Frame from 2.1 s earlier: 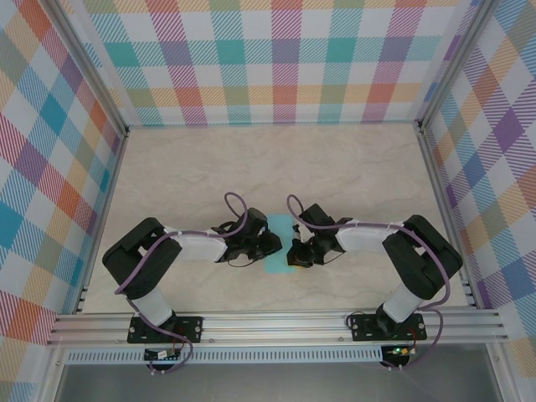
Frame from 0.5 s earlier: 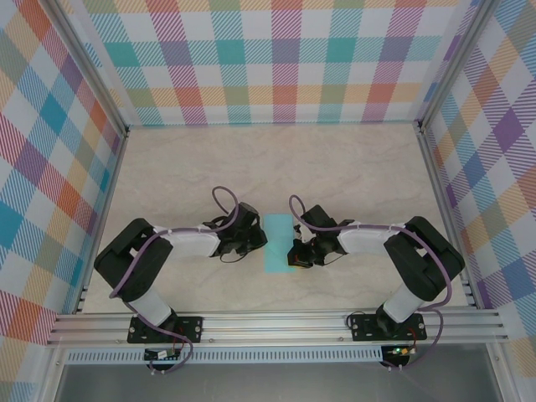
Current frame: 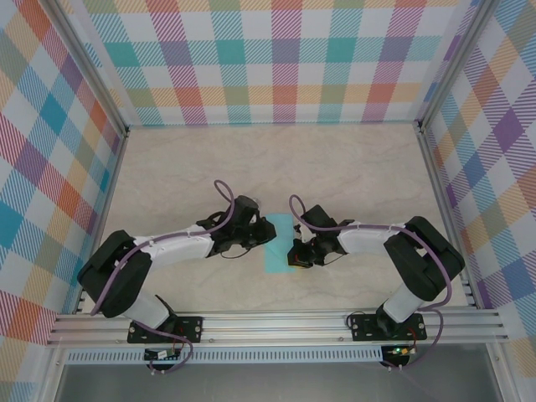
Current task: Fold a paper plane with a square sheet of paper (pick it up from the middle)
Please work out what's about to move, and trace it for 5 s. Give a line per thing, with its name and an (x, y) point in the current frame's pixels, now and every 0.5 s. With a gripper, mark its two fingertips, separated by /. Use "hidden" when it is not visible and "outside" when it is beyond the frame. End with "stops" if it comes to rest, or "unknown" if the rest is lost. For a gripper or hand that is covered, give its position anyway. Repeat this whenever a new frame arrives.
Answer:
light blue paper sheet: (279, 243) (279, 243) (279, 243) (279, 243) (279, 243) (279, 243) (279, 241) (280, 240) (319, 224) (290, 240) (290, 240)
robot's left gripper: (272, 235)/(275, 234) (272, 246)/(273, 246) (272, 246)/(273, 246) (272, 246)/(273, 246) (272, 246)/(273, 246) (272, 246)/(273, 246) (272, 246)/(274, 245) (265, 232)/(272, 229) (228, 241)/(238, 235) (217, 242)/(228, 235) (249, 244)/(257, 240)
robot's right gripper: (289, 265)/(289, 265) (288, 263)/(288, 263) (279, 258)/(280, 258) (288, 266)/(290, 267) (298, 265)/(305, 268) (288, 248)/(297, 251) (284, 247)/(291, 250) (288, 245)/(288, 245) (318, 221)/(318, 221) (274, 247)/(284, 245) (300, 240)/(316, 244)

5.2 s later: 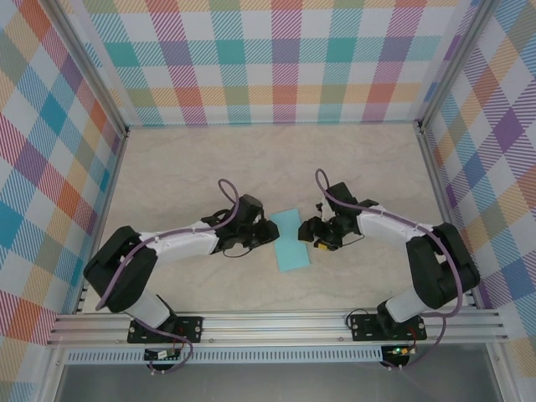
robot's left gripper: (271, 237)/(277, 235) (276, 244)/(286, 242) (287, 259)/(306, 271) (290, 257)/(302, 267) (290, 260)/(290, 260) (285, 259)/(285, 260) (286, 258)/(286, 258) (281, 252)/(281, 252) (275, 253)/(275, 253) stops
robot's right gripper: (299, 240)/(314, 245) (292, 233)/(296, 235) (295, 238)/(295, 239) (294, 238)/(295, 239) (294, 239)/(298, 241) (294, 223)/(296, 224) (290, 231)/(291, 231) stops

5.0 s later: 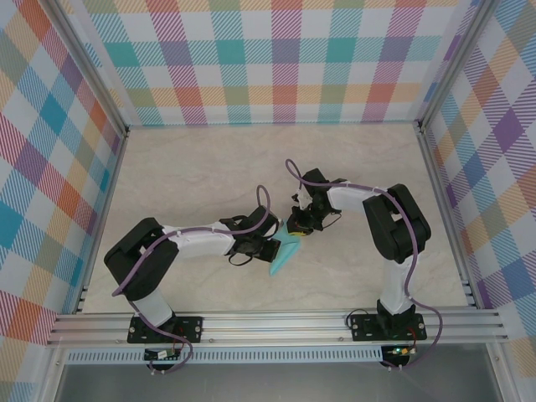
robot's left gripper: (273, 252)/(273, 252) (274, 253)/(274, 253) (275, 253)/(275, 253) (275, 253)/(275, 253) (276, 253)/(276, 253) (276, 253)/(276, 253) (276, 253)/(276, 253) (276, 253)/(276, 253) (277, 252)/(277, 252) (268, 246)/(277, 248) (287, 256)/(290, 256)
robot's right gripper: (288, 234)/(291, 234) (290, 225)/(295, 226) (284, 247)/(285, 247) (283, 251)/(285, 252) (286, 253)/(288, 254) (290, 247)/(291, 248) (291, 242)/(293, 243) (294, 244)/(296, 244) (288, 251)/(289, 251) stops

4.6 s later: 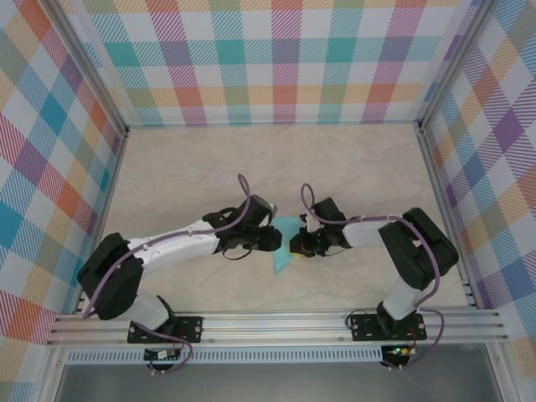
robot's left gripper: (272, 241)/(279, 242) (287, 258)/(290, 258) (287, 263)/(290, 263) (285, 266)/(287, 266) (283, 267)/(285, 267) (277, 273)/(279, 272) (266, 281)/(268, 281) (281, 265)/(283, 265) (279, 269)/(280, 269) stops

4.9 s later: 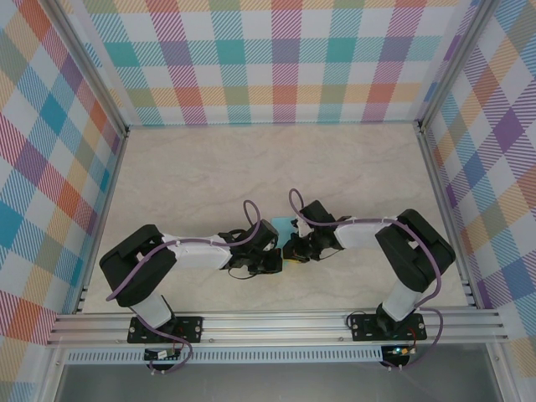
robot's left gripper: (279, 269)/(279, 269) (279, 268)/(279, 268) (280, 267)/(280, 267) (281, 266)/(281, 266) (281, 266)/(281, 266) (281, 266)/(281, 266) (281, 266)/(281, 266) (281, 266)/(281, 266) (268, 270)/(270, 270) (269, 257)/(269, 257) (268, 255)/(270, 255)
robot's right gripper: (284, 258)/(285, 258) (284, 256)/(286, 257) (287, 252)/(289, 253) (291, 245)/(294, 246) (296, 235)/(298, 236) (293, 247)/(295, 248) (295, 243)/(297, 244) (301, 234)/(304, 236) (303, 234)/(309, 237) (293, 244)/(303, 249) (284, 242)/(292, 245)

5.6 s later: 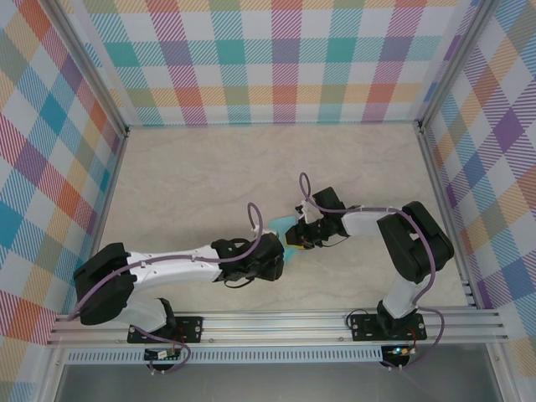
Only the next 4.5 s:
light blue paper sheet: (283, 240) (284, 239) (284, 239) (284, 239) (283, 240) (281, 244) (278, 248) stops
robot's left gripper: (264, 263)/(277, 266) (272, 259)/(286, 265) (268, 260)/(279, 265) (272, 261)/(275, 263) (268, 266)/(269, 266) (268, 269)/(269, 269) (268, 269)/(269, 269) (270, 268)/(270, 268) (269, 267)/(269, 267) (272, 271)/(272, 271)
robot's right gripper: (283, 244)/(286, 245) (282, 242)/(286, 244) (281, 238)/(285, 240) (283, 240)/(286, 242) (287, 234)/(294, 237) (301, 244)/(311, 247) (301, 247)/(318, 252) (300, 243)/(323, 249) (297, 239)/(318, 242) (295, 243)/(310, 245)

